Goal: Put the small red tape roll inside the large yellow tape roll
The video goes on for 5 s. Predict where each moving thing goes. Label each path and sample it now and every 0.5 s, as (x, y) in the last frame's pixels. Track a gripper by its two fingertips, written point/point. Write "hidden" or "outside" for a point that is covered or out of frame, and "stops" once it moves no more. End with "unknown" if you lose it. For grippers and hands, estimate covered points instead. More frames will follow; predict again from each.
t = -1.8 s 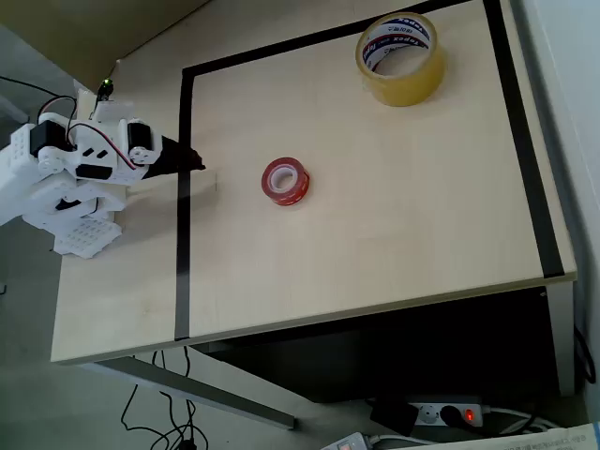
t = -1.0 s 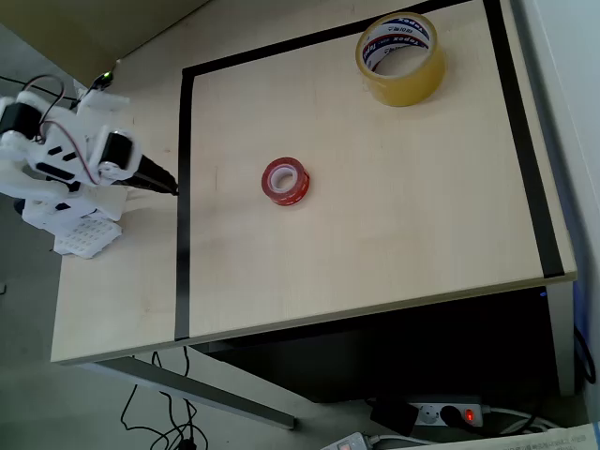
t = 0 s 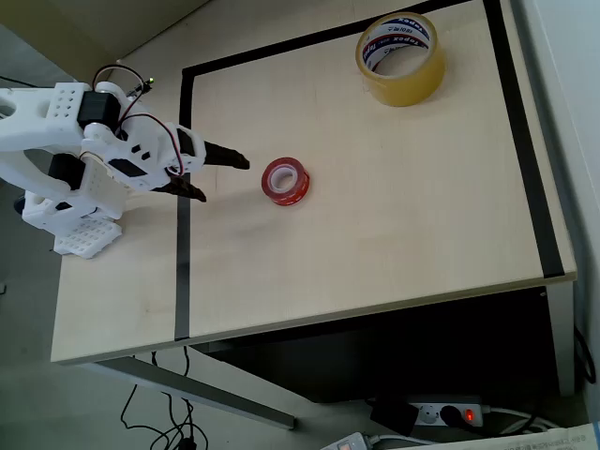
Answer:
small red tape roll: (285, 182) (285, 182) (284, 182) (271, 188) (260, 183) (276, 129) (320, 46) (363, 41) (390, 68) (401, 76) (408, 67)
gripper: (207, 196)/(250, 172) (229, 210)/(274, 190) (229, 209)/(273, 190) (238, 209)/(281, 191) (242, 217)/(249, 215) (263, 145)/(267, 138) (337, 78)/(341, 70) (374, 75)/(378, 66) (386, 74)/(389, 66) (394, 102)/(402, 85) (392, 79)/(392, 78)

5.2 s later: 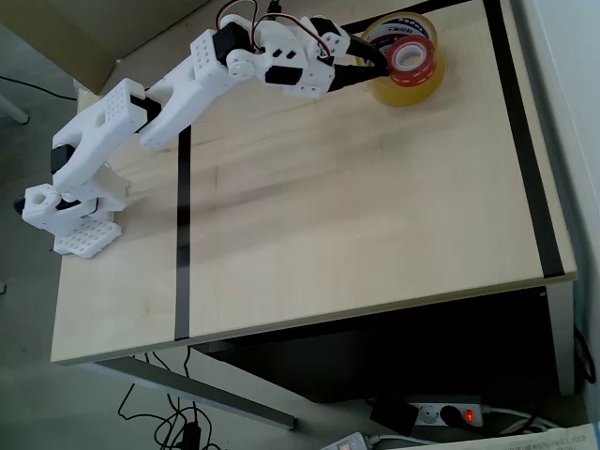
small red tape roll: (411, 61) (411, 61) (411, 61) (411, 61) (412, 65) (417, 87) (418, 93) stops
gripper: (391, 67)/(391, 67) (383, 40)/(383, 40) (382, 33)/(382, 33) (391, 36)/(391, 36) (399, 61)/(399, 61) (403, 79)/(403, 79) (399, 69)/(399, 69) (385, 91)/(385, 91) (366, 135)/(366, 135) (388, 85)/(388, 85) (398, 71)/(398, 71)

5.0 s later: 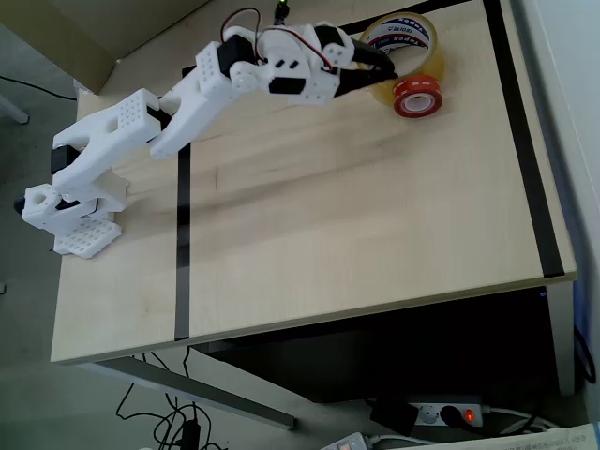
small red tape roll: (417, 97) (416, 100) (415, 101) (415, 101) (416, 103) (416, 109) (397, 117) (387, 131) (383, 133) (362, 140) (346, 143)
gripper: (398, 71)/(398, 71) (398, 94)/(398, 94) (396, 129)/(396, 129) (413, 86)/(413, 86) (426, 89)/(426, 89) (420, 119)/(420, 119) (376, 107)/(376, 107) (377, 81)/(377, 81) (403, 116)/(403, 116) (364, 140)/(364, 140) (344, 127)/(347, 125)

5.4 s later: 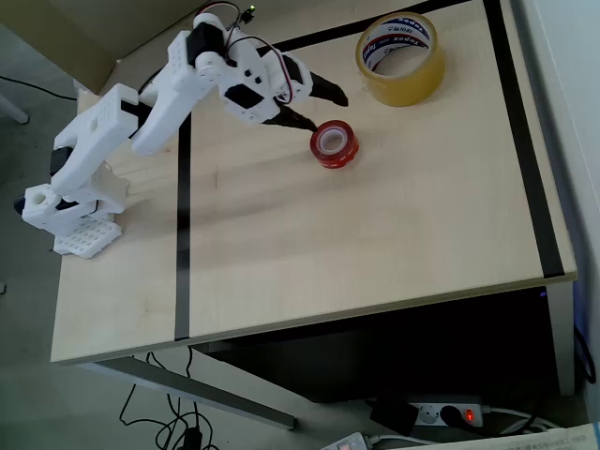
small red tape roll: (334, 144) (334, 144) (334, 144) (334, 144) (334, 144) (319, 149) (345, 118) (371, 65) (379, 32) (387, 35) (401, 49)
gripper: (321, 128)/(348, 109) (312, 135)/(349, 113) (296, 151)/(335, 134) (288, 151)/(329, 135) (285, 157)/(325, 143) (296, 163)/(314, 157) (329, 142)/(336, 138) (371, 78)/(376, 71) (379, 46)/(382, 39) (372, 50)/(384, 28) (370, 78)/(377, 69)

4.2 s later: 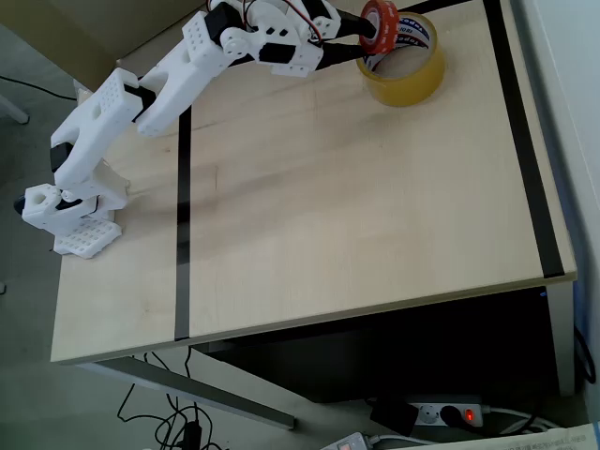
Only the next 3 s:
small red tape roll: (379, 26) (393, 41) (407, 55) stops
gripper: (378, 46)/(381, 38) (366, 51)/(382, 21) (348, 129)/(348, 129) (244, 151)/(244, 151) (184, 173)/(184, 173) (197, 193)/(197, 193) (198, 185)/(198, 185)

